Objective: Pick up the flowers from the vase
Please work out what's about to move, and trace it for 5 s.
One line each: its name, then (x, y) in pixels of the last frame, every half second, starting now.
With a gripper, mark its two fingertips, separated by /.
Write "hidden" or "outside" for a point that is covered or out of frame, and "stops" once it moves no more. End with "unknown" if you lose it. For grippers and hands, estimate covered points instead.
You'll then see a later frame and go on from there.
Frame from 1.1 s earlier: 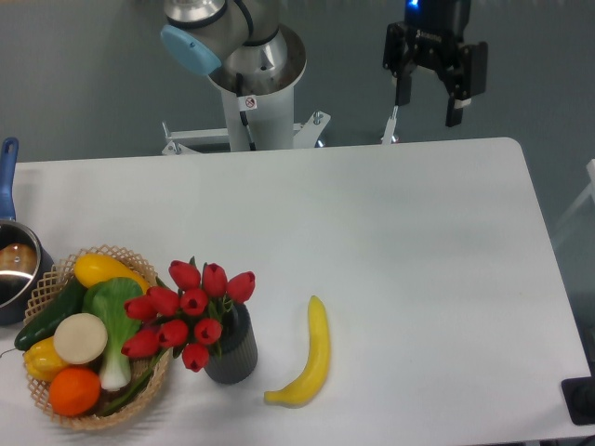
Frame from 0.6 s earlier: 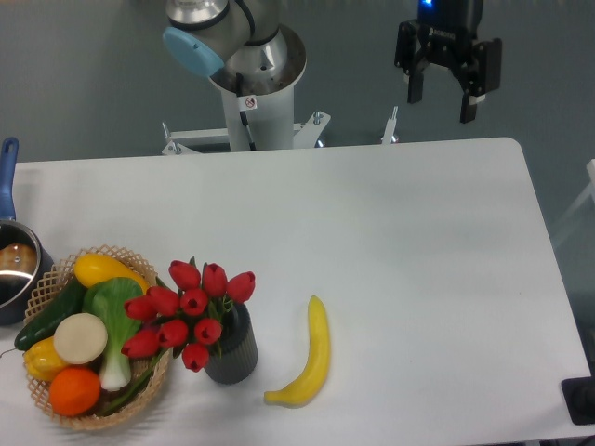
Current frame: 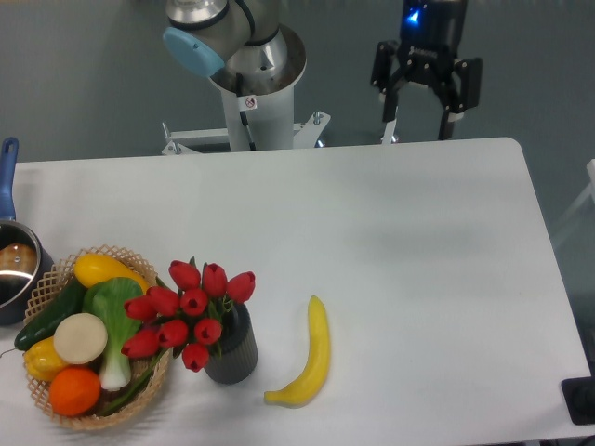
gripper: (440, 140)/(388, 124) (404, 160)/(350, 143) (357, 185)/(308, 161) (319, 224)/(276, 193) (302, 251)/(260, 218) (275, 275)/(232, 237) (251, 308)/(209, 265) (248, 319)/(207, 275) (241, 328)/(200, 282) (229, 339)/(191, 293) (220, 345)/(184, 297)

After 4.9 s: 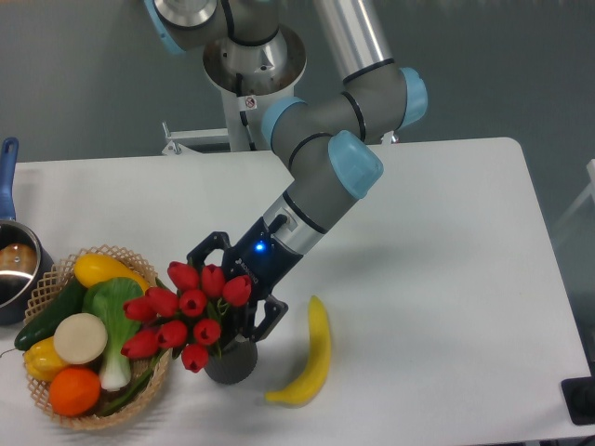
red tulip bouquet: (190, 315) (188, 317) (185, 318) (181, 314) (181, 301) (190, 280) (198, 261) (201, 246) (204, 229) (225, 209) (286, 197)
gripper: (222, 344)/(185, 297) (215, 345)/(183, 303) (208, 340)/(183, 308) (199, 334)/(185, 314) (199, 325)/(184, 306) (204, 305)/(187, 285) (211, 292)/(192, 271) (211, 283)/(191, 261) (211, 270)/(190, 246) (236, 251)/(212, 227) (302, 245)/(274, 222)

